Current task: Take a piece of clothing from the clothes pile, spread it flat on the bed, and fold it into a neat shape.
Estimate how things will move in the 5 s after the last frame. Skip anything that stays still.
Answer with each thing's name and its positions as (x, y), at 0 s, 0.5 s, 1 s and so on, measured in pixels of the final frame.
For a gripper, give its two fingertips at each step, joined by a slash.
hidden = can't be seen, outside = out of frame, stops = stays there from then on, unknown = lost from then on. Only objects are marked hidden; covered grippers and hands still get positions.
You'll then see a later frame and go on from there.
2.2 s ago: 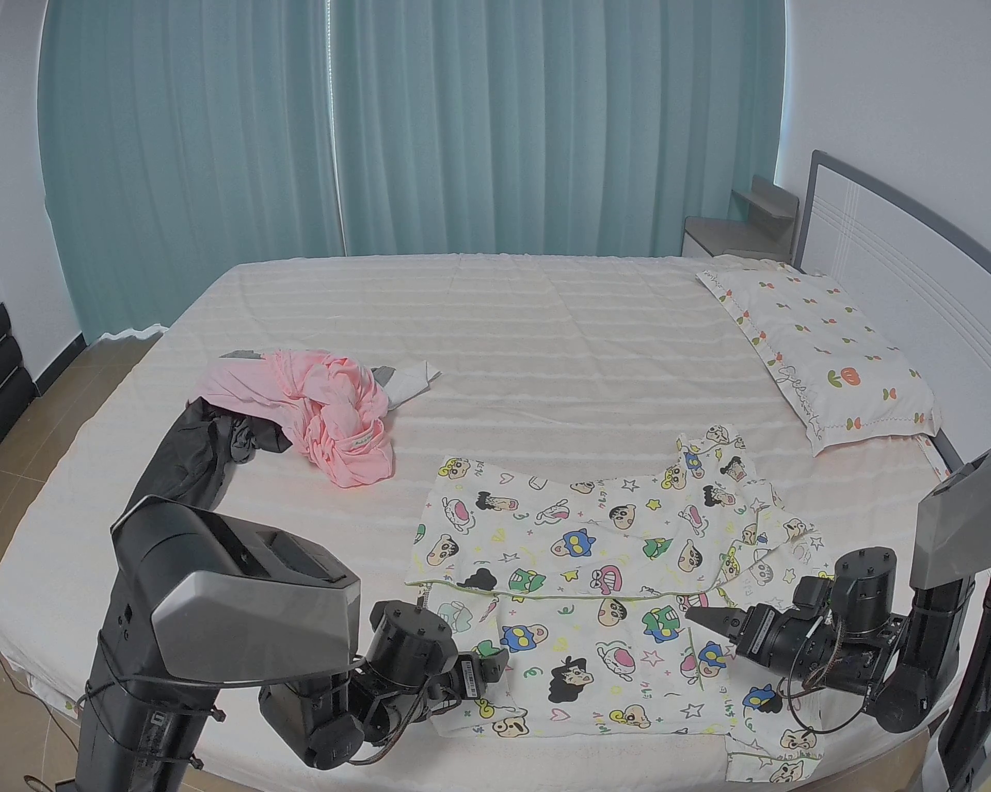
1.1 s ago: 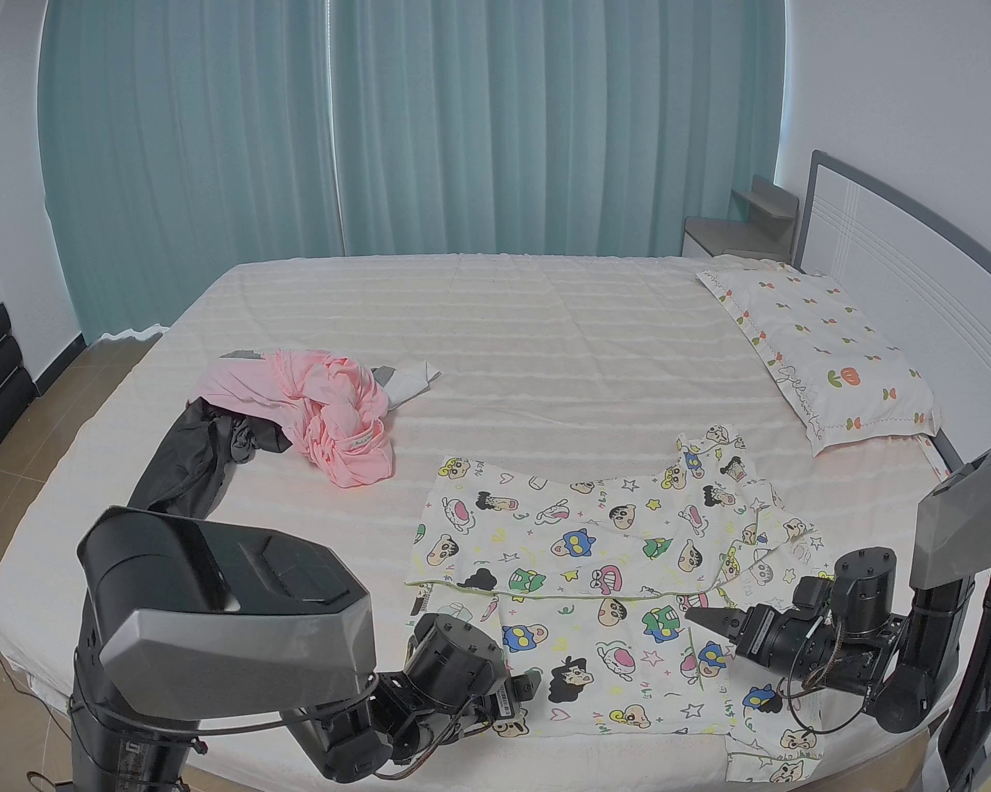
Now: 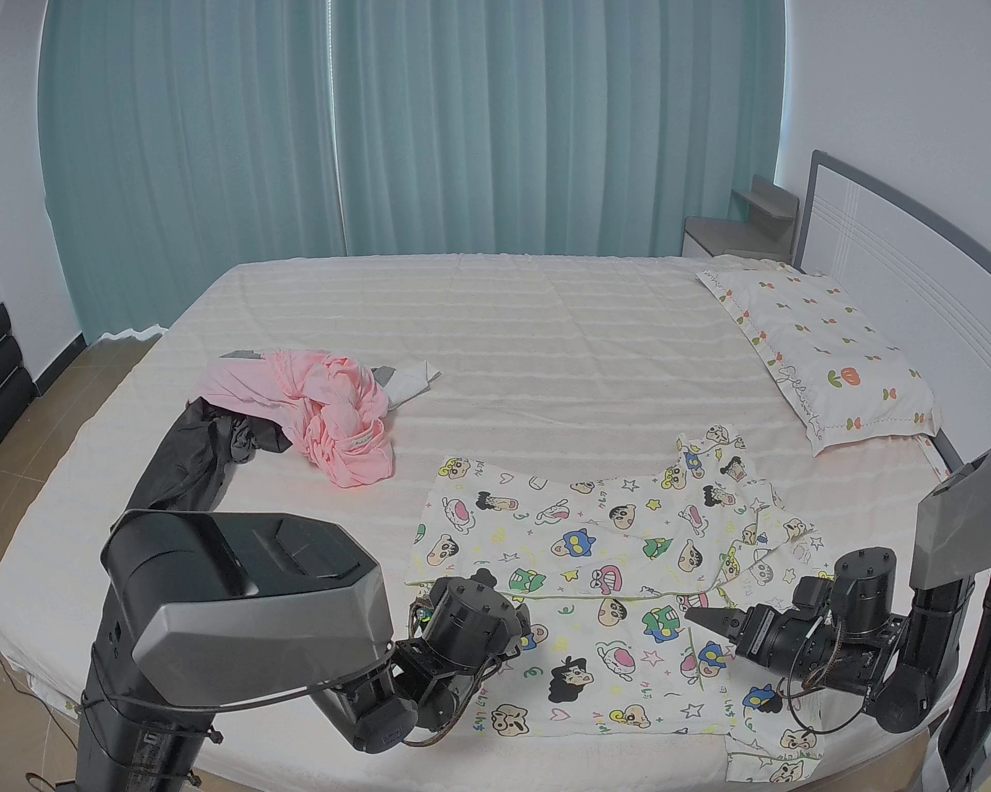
white cartoon-print shirt: (618, 597) (615, 597) (613, 597) (611, 597) (609, 597) (609, 597) (617, 565) (624, 544) stops
robot's left gripper: (446, 634)/(517, 608) (454, 615)/(466, 610) (431, 575)/(435, 574) (407, 579)/(411, 578) (345, 577)/(415, 562) (375, 628)/(445, 605) (378, 659)/(448, 638) (389, 657)/(457, 632) (403, 644)/(472, 621) (421, 640)/(454, 631) (425, 639)/(428, 638)
robot's right gripper: (690, 612)/(733, 637) (690, 612)/(733, 637) (690, 612)/(733, 637) (690, 610)/(733, 635) (688, 612)/(731, 636) (692, 611)/(739, 631) (690, 620)/(739, 637) (689, 623)/(738, 639) (689, 623)/(738, 639) (689, 623)/(738, 639) (695, 652)/(752, 652)

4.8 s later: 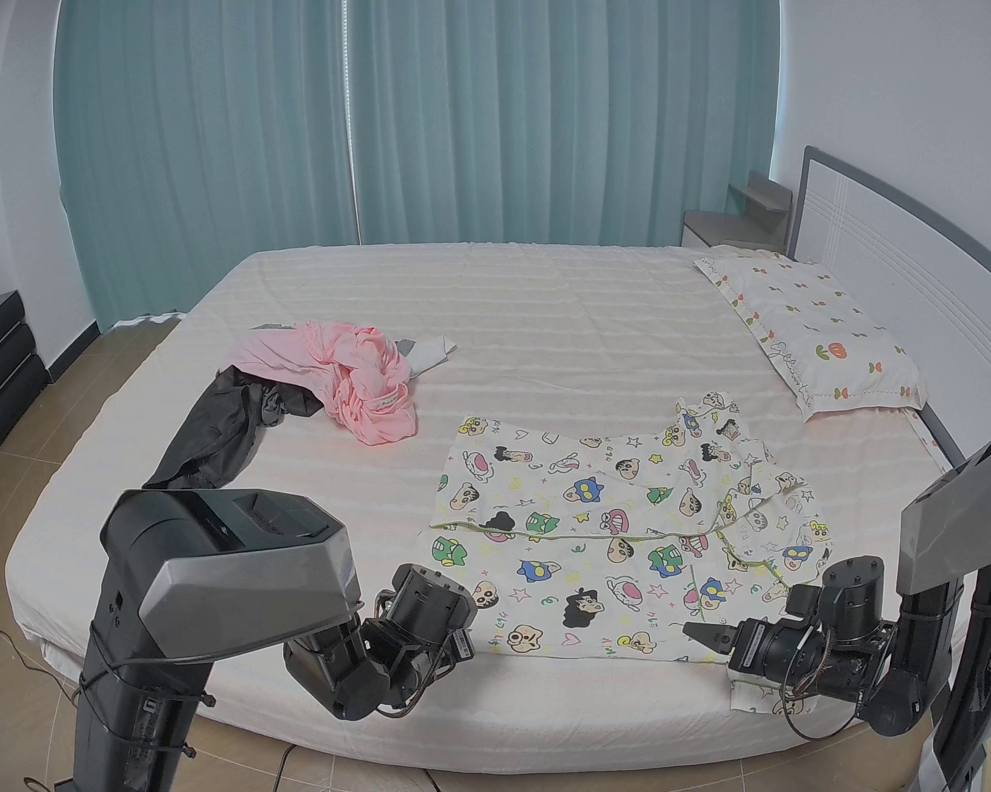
white cartoon-print shirt: (626, 543) (624, 544) (624, 544) (624, 544) (623, 547) (623, 550) (622, 561) (622, 572) (622, 576) (623, 574) (624, 564)
robot's left gripper: (433, 634)/(436, 633) (420, 643)/(424, 642) (420, 641)/(424, 640) (421, 641)/(424, 640) (420, 642)/(423, 642) (416, 646)/(420, 645) (412, 665)/(415, 665) (407, 681)/(411, 680) (407, 684)/(411, 683) (418, 640)/(422, 640) (417, 608)/(421, 607)
robot's right gripper: (688, 629)/(739, 641) (725, 668)/(784, 658) (768, 689)/(821, 667) (768, 697)/(819, 676) (787, 690)/(789, 689) (794, 706)/(797, 705) (810, 723)/(812, 721) (827, 735)/(829, 733) (830, 731)/(832, 729) (830, 704)/(832, 702) (830, 656)/(832, 655)

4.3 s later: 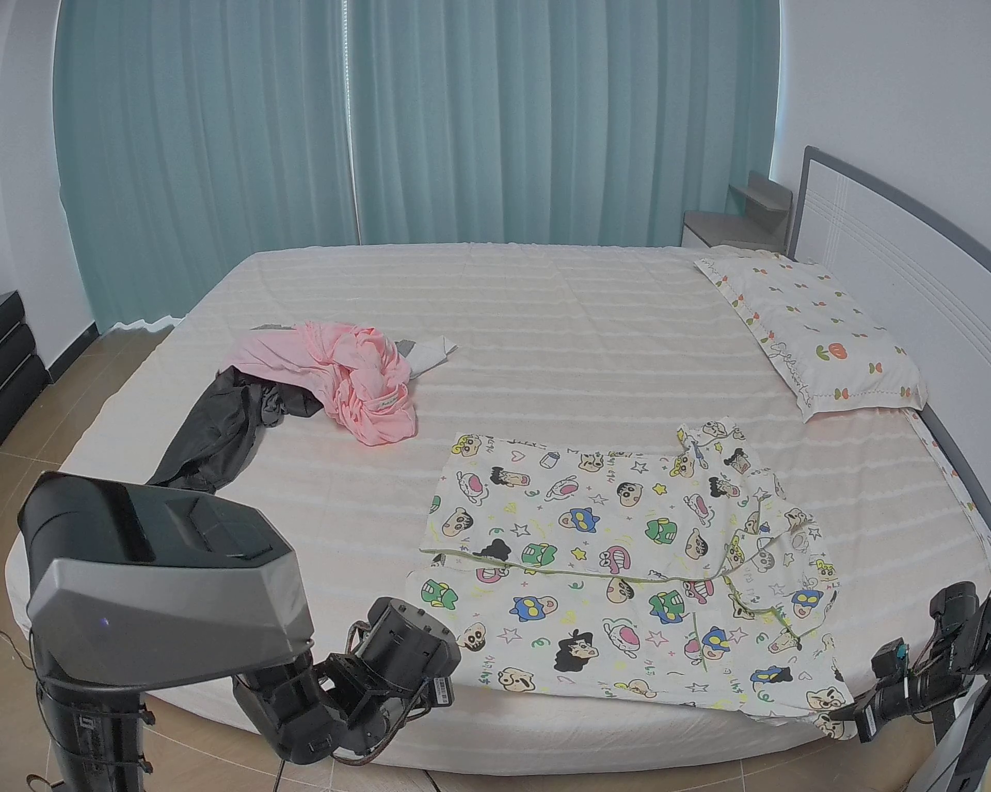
white cartoon-print shirt: (622, 579) (623, 568) (624, 558) (626, 548) (625, 540) stops
robot's left gripper: (413, 662)/(417, 662) (417, 620)/(421, 620) (422, 593)/(426, 592) (432, 573)/(436, 572) (443, 549)/(447, 548) (440, 544)/(444, 543) (446, 539)/(449, 538) (406, 543)/(467, 514) (376, 536)/(436, 495) (356, 559)/(409, 504) (354, 582)/(401, 525)
robot's right gripper: (831, 714)/(833, 712) (831, 677)/(833, 675) (827, 626)/(829, 625) (819, 598)/(821, 596) (820, 569)/(822, 568) (815, 559)/(817, 557) (808, 545)/(811, 544) (791, 554)/(832, 542) (799, 547)/(836, 571) (789, 505)/(817, 546) (770, 577)/(801, 618)

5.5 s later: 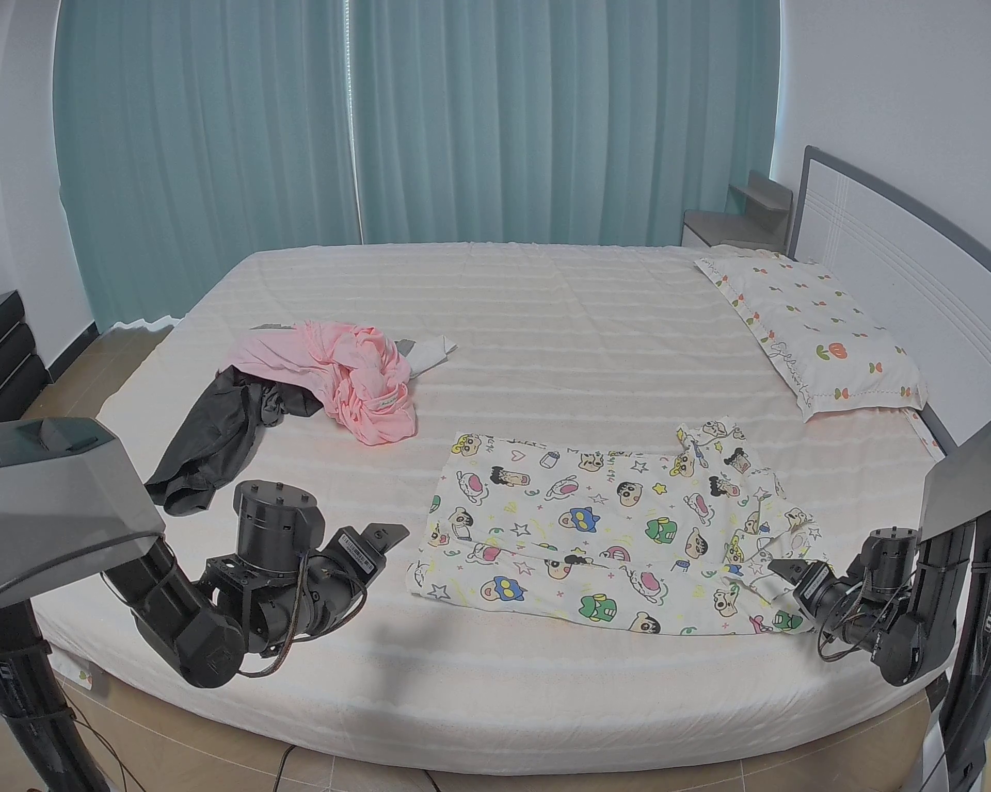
robot's right gripper: (773, 563)/(802, 606) (766, 551)/(794, 594) (772, 553)/(800, 595) (780, 567)/(787, 578) (784, 578)/(786, 580) (772, 566)/(774, 568) (766, 549)/(768, 551) (751, 551)/(777, 579) (736, 586)/(783, 616) (756, 569)/(798, 604) (766, 568)/(803, 604)

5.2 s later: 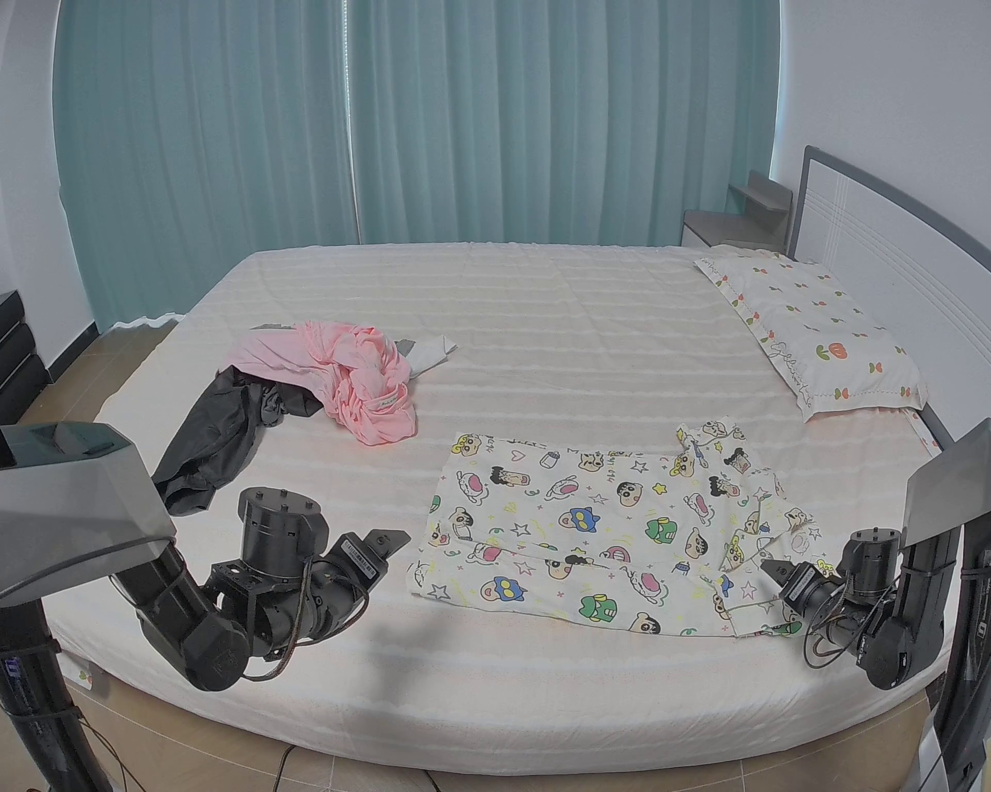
white cartoon-print shirt: (621, 535) (622, 549) (624, 562) (601, 568) (564, 575) (567, 594) stops
robot's left gripper: (355, 594)/(403, 539) (356, 593)/(403, 538) (358, 591)/(405, 535) (358, 593)/(406, 538) (355, 592)/(402, 536) (350, 572)/(404, 521) (324, 565)/(393, 553) (329, 584)/(388, 592) (356, 590)/(412, 601) (357, 588)/(413, 600) (373, 598)/(383, 600)
robot's right gripper: (765, 564)/(803, 600) (766, 558)/(804, 595) (765, 558)/(803, 594) (763, 558)/(802, 595) (761, 560)/(800, 596) (759, 560)/(798, 596) (757, 565)/(797, 600) (755, 570)/(795, 605) (753, 574)/(794, 608) (751, 576)/(792, 610) (749, 581)/(791, 615)

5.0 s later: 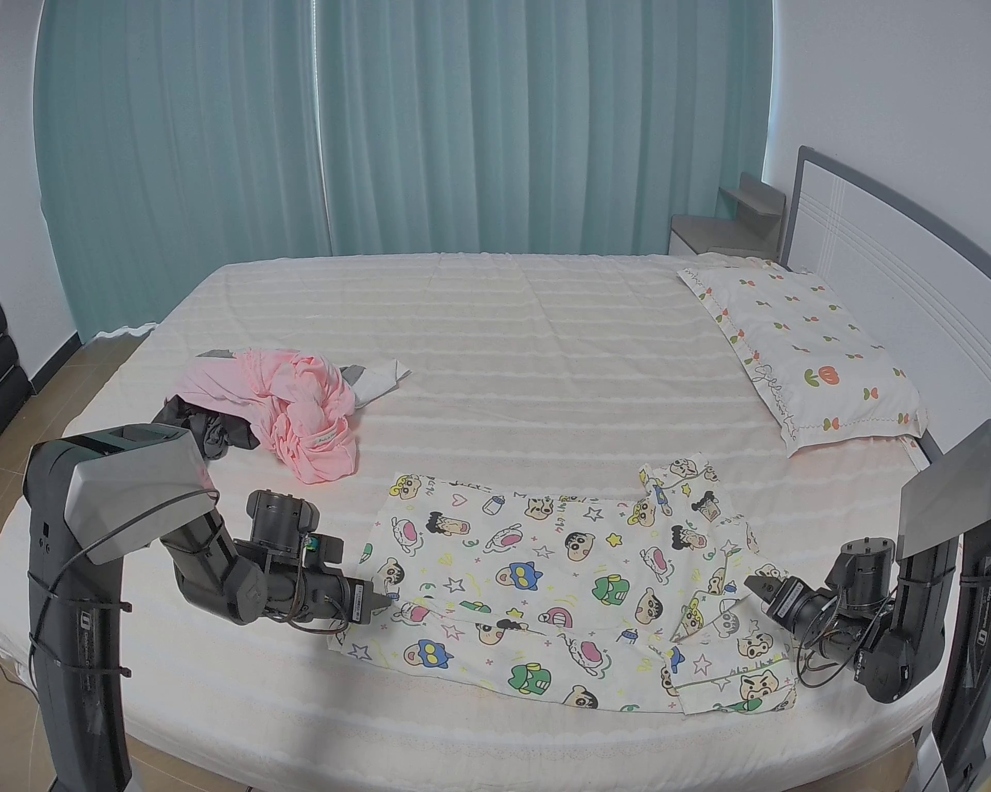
robot's left gripper: (373, 598)/(383, 600) (359, 595)/(361, 595) (347, 614)/(350, 615) (337, 613)/(340, 613) (340, 605)/(343, 605) (342, 608)/(345, 609) (343, 613)/(345, 613) (342, 616)/(345, 617) (343, 598)/(345, 598) (352, 606)/(354, 606) (340, 595)/(395, 596)
robot's right gripper: (749, 581)/(791, 615) (749, 582)/(791, 616) (749, 583)/(791, 616) (766, 581)/(808, 610) (754, 631)/(795, 637) (740, 645)/(777, 645) (754, 653)/(757, 653) (762, 630)/(763, 630) (765, 594)/(766, 594) (762, 601)/(763, 601) (760, 607)/(761, 607)

